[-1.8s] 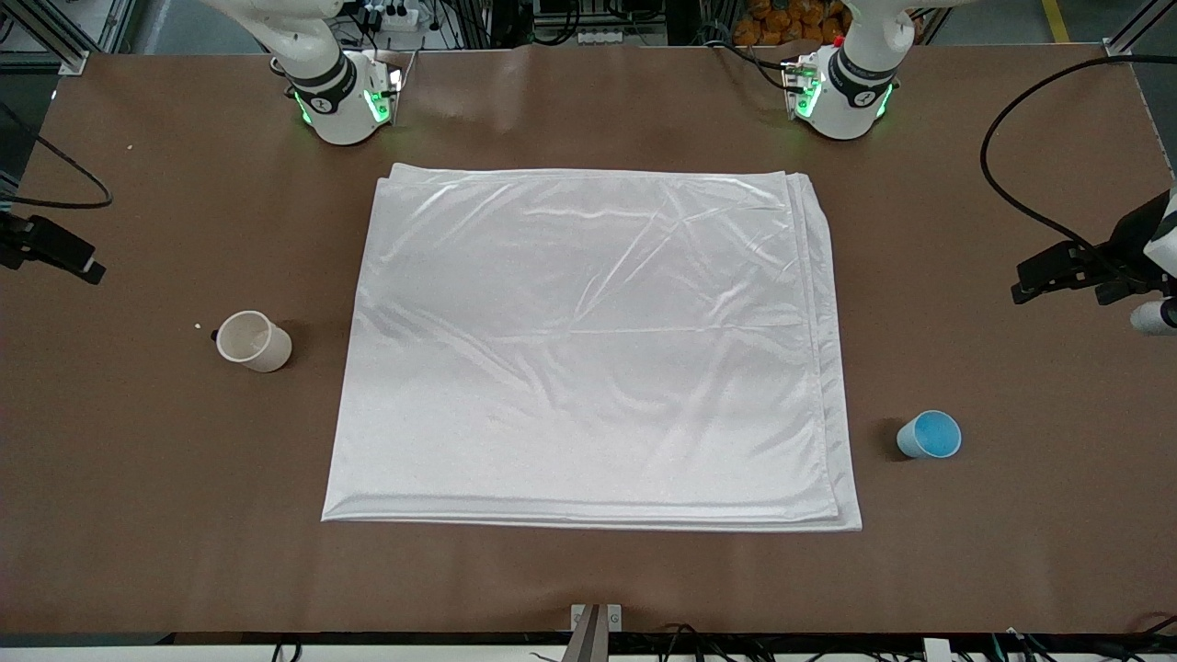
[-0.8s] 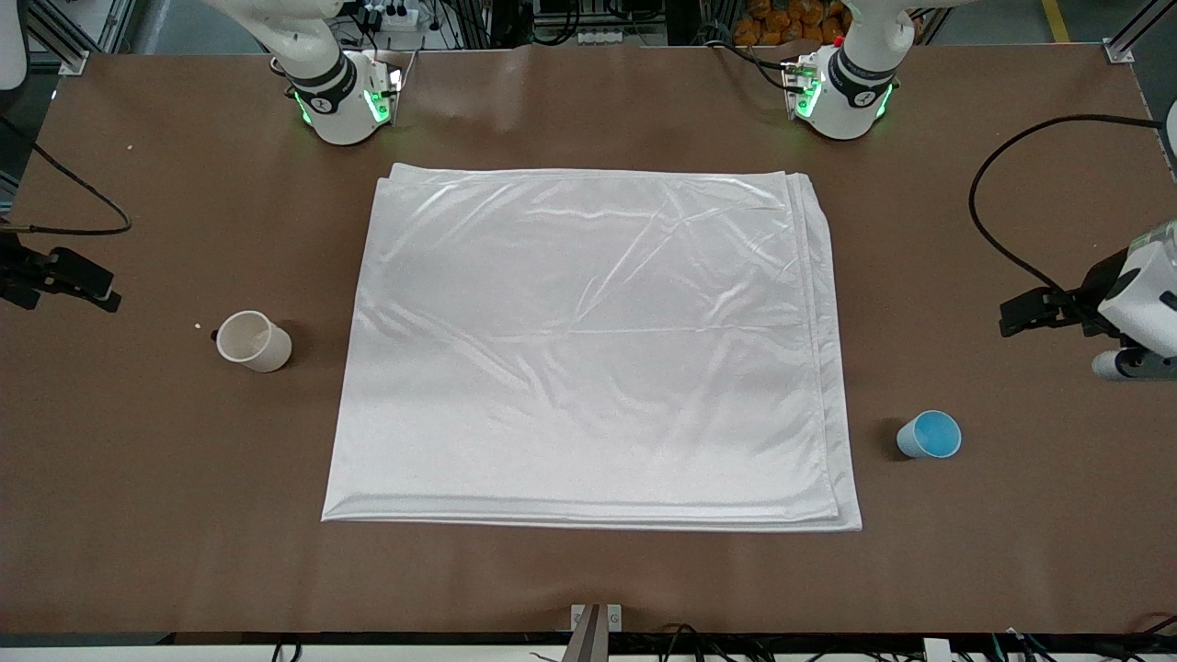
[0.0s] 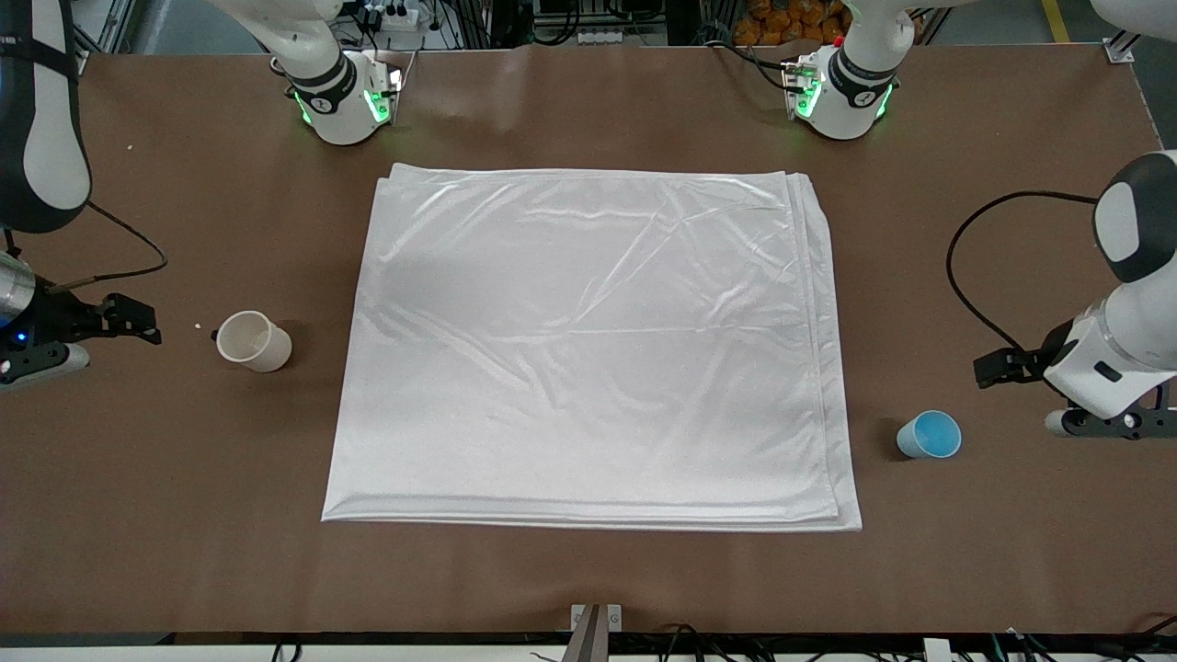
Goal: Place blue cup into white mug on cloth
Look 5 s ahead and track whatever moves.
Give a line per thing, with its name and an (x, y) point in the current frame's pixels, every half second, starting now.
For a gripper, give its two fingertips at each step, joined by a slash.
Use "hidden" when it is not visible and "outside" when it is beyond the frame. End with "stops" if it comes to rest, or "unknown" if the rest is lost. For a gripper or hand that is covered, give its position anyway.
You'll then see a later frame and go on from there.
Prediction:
white mug: (252, 342) (252, 342) (252, 342) (252, 342) (252, 342) (252, 342) (252, 342) (254, 339) (262, 336) (287, 343) (329, 346)
blue cup: (929, 436) (929, 436) (929, 436) (929, 436) (929, 436) (929, 436) (929, 436) (929, 433) (929, 429) (932, 422) (919, 411)
robot's left gripper: (982, 383)/(1054, 382) (964, 405)/(1027, 404) (938, 419)/(995, 417) (933, 417)/(987, 414) (926, 424)/(979, 422) (932, 430)/(984, 428) (930, 431)/(969, 429) (936, 430)/(947, 430) (946, 435)/(948, 435) (949, 438)/(952, 438) (939, 414)/(941, 414)
robot's right gripper: (90, 359)/(156, 339) (111, 379)/(165, 347) (148, 382)/(189, 340) (163, 374)/(187, 327) (188, 365)/(206, 320) (202, 359)/(217, 315) (213, 356)/(227, 313) (222, 354)/(233, 321) (230, 346)/(233, 337) (248, 357)/(250, 348) (296, 365)/(297, 356)

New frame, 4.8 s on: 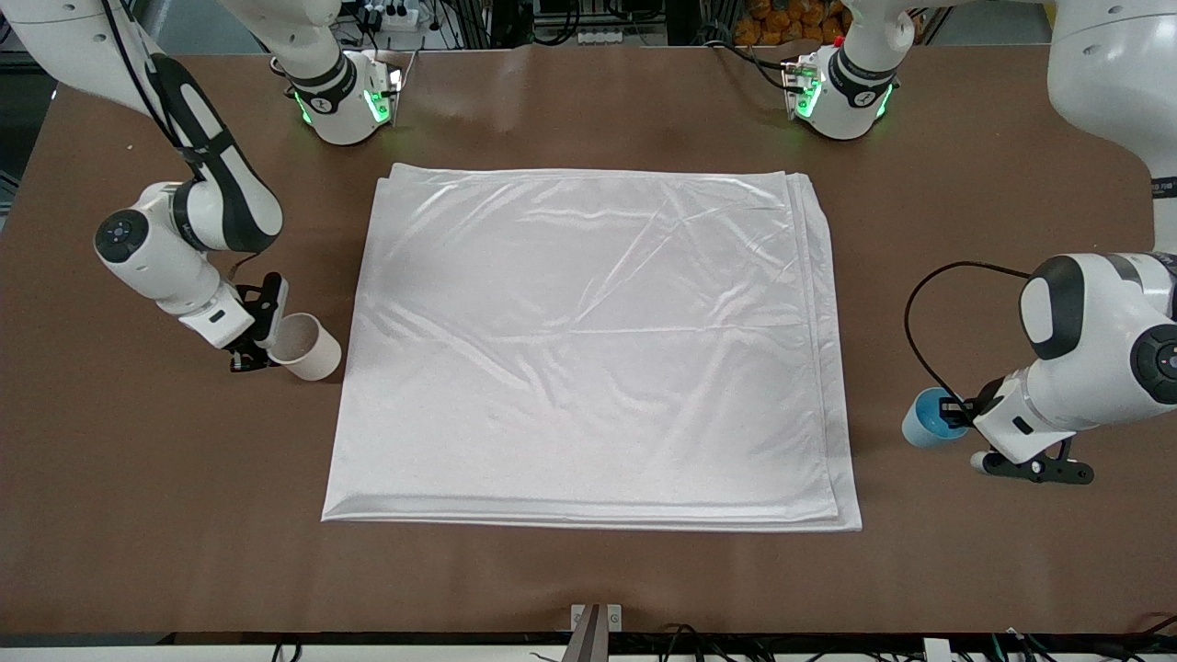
white mug: (303, 348) (386, 337) (469, 317) (516, 311) (543, 321) (553, 327) stops
blue cup: (934, 417) (895, 402) (877, 398) (870, 392) (867, 390) (864, 388) (849, 384) (826, 380) (766, 363) (702, 344) (642, 327)
robot's left gripper: (952, 423)/(955, 423) (911, 405)/(914, 405) (897, 404)/(900, 404) (891, 399)/(894, 400) (886, 396)/(888, 397) (881, 393)/(883, 393) (874, 392)/(877, 392) (844, 385)/(846, 385) (787, 369)/(790, 369) (724, 347)/(727, 347) (652, 324)/(655, 324)
robot's right gripper: (274, 363)/(276, 354) (356, 359)/(358, 350) (445, 333)/(446, 324) (482, 321)/(484, 312) (511, 334)/(513, 325) (517, 339)/(518, 330) (524, 339)/(524, 329) (522, 358)/(526, 324) (494, 371)/(504, 325) (417, 357)/(441, 308) (304, 330)/(346, 279)

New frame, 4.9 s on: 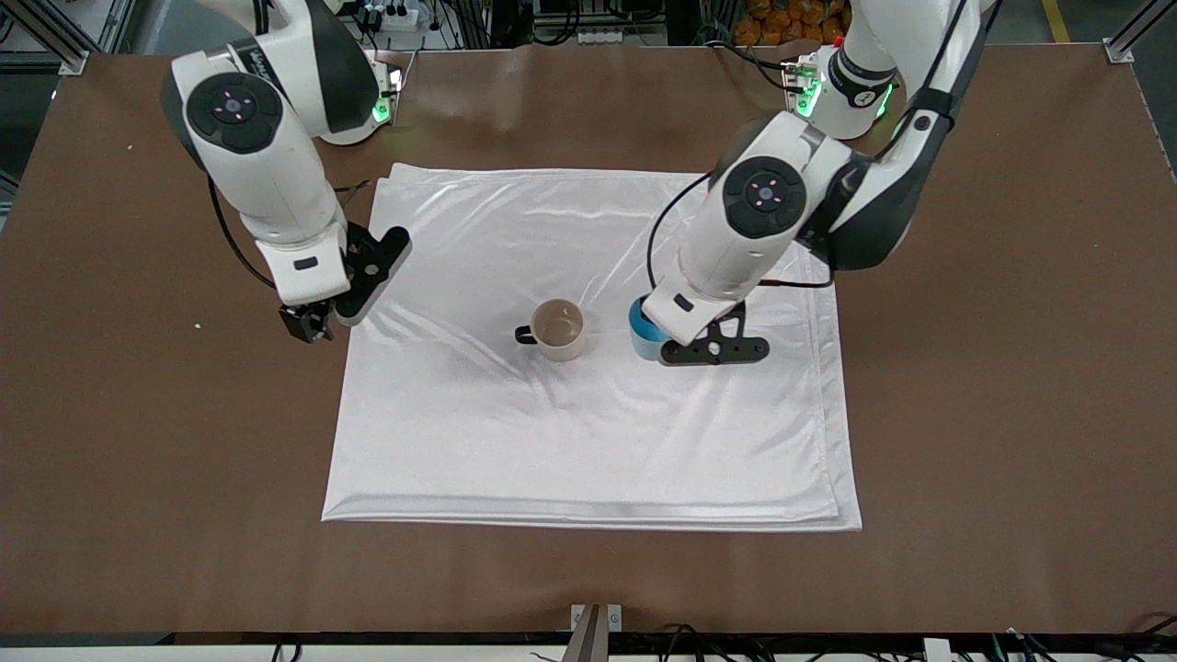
blue cup: (651, 327) (616, 327) (586, 325) (562, 324) stops
robot's left gripper: (674, 327)/(676, 327) (638, 331)/(640, 331) (606, 320)/(608, 320) (583, 319)/(585, 319) (573, 311)/(575, 311) (573, 314)/(576, 314) (563, 318)/(584, 318) (554, 334)/(610, 331) (636, 364)/(697, 359) (746, 374)/(813, 370) (824, 371)/(897, 371)
robot's right gripper: (326, 334)/(363, 283) (219, 313)/(275, 264) (138, 306)/(206, 262) (128, 291)/(208, 264) (110, 259)/(193, 260) (115, 258)/(195, 263) (111, 260)/(190, 267) (101, 260)/(175, 270) (90, 215)/(163, 229) (77, 222)/(144, 238) (63, 241)/(132, 256)

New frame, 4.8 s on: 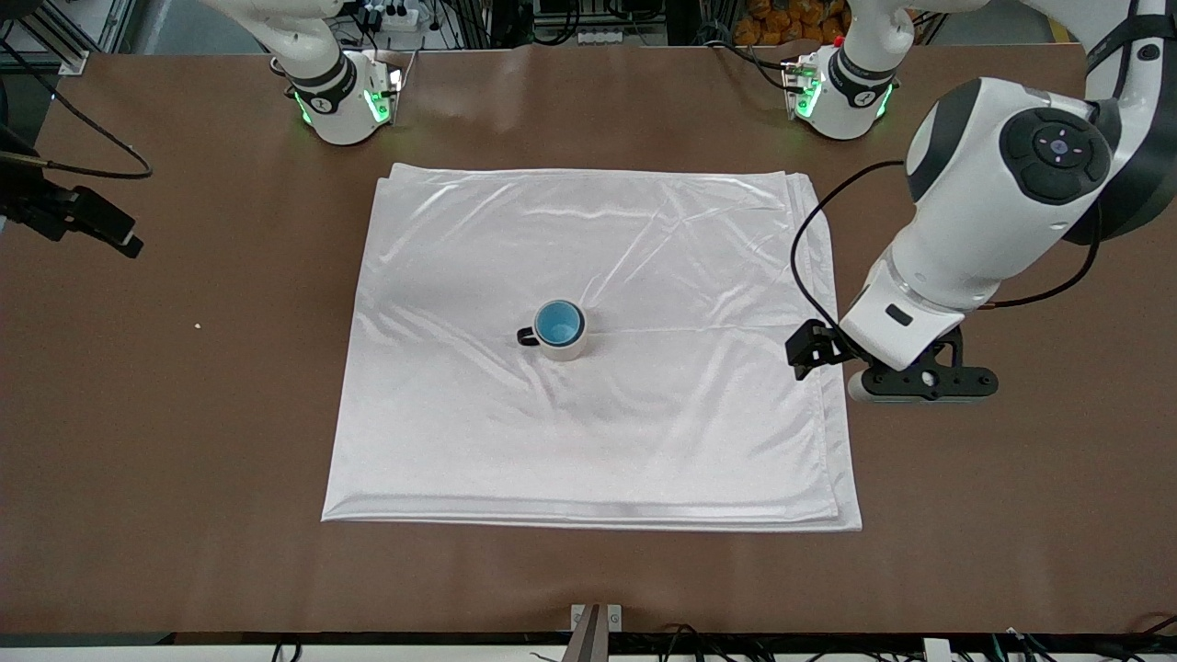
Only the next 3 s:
robot's left gripper: (799, 374)/(870, 375) (861, 370)/(936, 371) (919, 373)/(995, 368) (957, 336)/(1039, 329) (991, 302)/(1075, 296) (1007, 291)/(1090, 286) (1005, 277)/(1088, 271)
robot's right gripper: (66, 235)/(135, 250) (70, 241)/(140, 255) (70, 242)/(139, 257) (69, 247)/(138, 262) (71, 247)/(140, 262) (68, 248)/(137, 262) (39, 255)/(109, 268)

